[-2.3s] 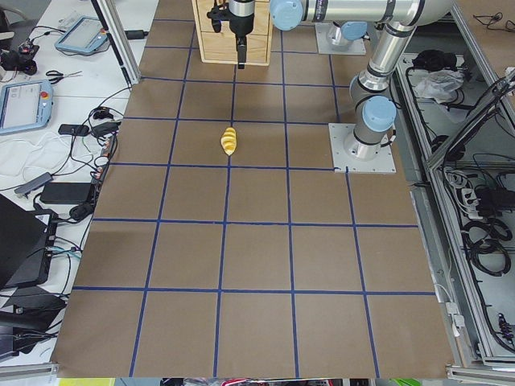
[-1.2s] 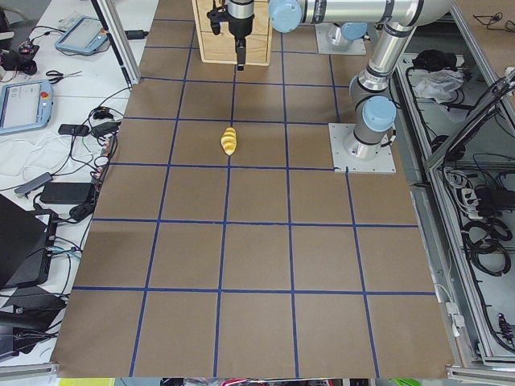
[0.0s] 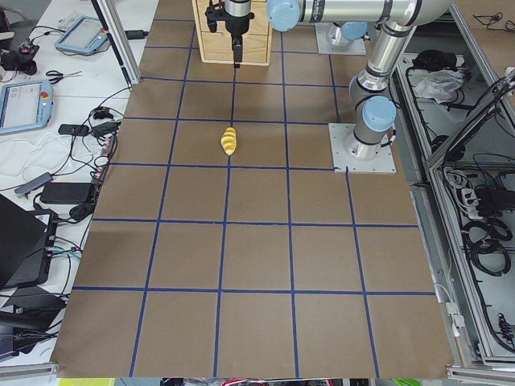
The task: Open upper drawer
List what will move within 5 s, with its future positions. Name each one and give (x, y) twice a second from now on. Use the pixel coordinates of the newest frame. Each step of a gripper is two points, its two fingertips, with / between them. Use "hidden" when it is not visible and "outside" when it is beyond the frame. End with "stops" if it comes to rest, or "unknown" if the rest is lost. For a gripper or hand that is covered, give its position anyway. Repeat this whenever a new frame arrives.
black gripper: (237, 68)/(237, 65) (234, 54)/(235, 51) (232, 40)/(234, 37) (232, 38)/(234, 35) (233, 37)/(235, 34) (234, 36)/(235, 33) (235, 36)/(237, 33) (235, 37)/(237, 34) (234, 38)/(236, 35) (233, 40)/(235, 37) (231, 42)/(232, 38)

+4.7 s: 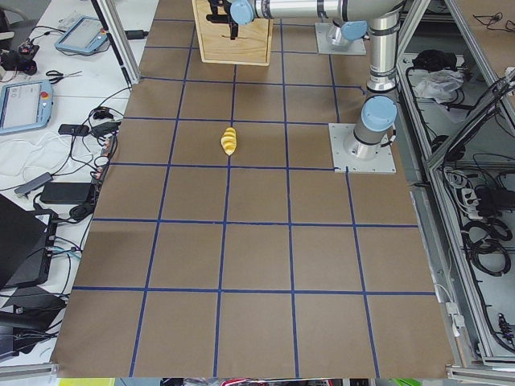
wooden drawer with black handle: (232, 16) (231, 17) (231, 19) (231, 21) (231, 23) (231, 24) (230, 26) stops
black gripper: (233, 40)/(234, 37) (230, 42)/(232, 39) (227, 44)/(229, 41) (225, 47)/(226, 44) (222, 50)/(224, 47) (220, 53)/(221, 50) (218, 56)/(219, 53) (217, 58)/(218, 55) (218, 57)/(218, 54) (218, 57)/(218, 54) (218, 54)/(220, 50)

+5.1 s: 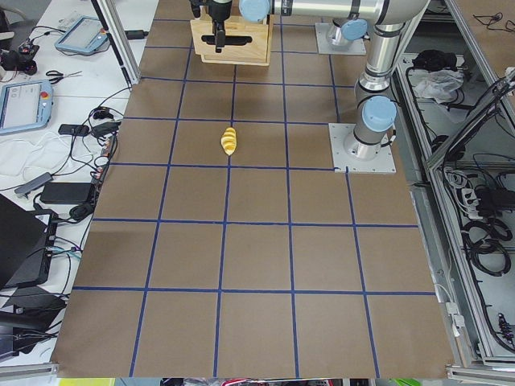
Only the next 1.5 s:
black gripper: (218, 53)/(220, 49) (223, 60)/(224, 56) (227, 66)/(228, 62) (231, 71)/(231, 67)

